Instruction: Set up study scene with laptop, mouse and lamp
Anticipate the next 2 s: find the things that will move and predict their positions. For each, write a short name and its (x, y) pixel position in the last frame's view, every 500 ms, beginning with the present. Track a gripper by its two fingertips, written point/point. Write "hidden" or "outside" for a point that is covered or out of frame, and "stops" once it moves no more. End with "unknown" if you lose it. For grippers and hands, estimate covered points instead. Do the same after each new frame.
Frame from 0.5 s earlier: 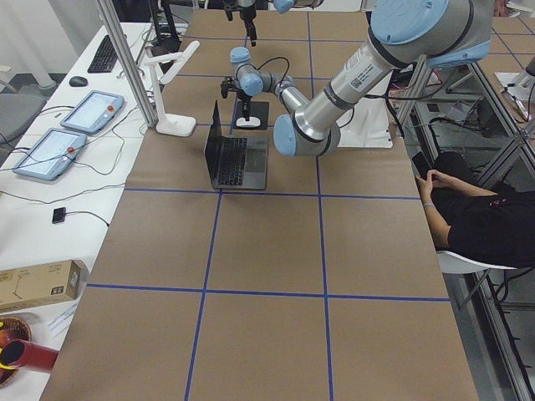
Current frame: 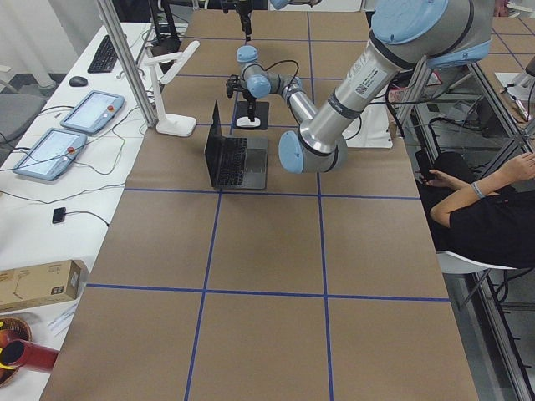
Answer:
robot's left gripper: (253, 121)/(254, 107) (254, 130)/(257, 115) (241, 165)/(247, 148) (221, 213)/(231, 193) (214, 254)/(224, 230)
robot's right gripper: (249, 40)/(245, 31) (246, 35)/(244, 25) (245, 26)/(245, 18) (249, 17)/(249, 9) (257, 9)/(258, 2)

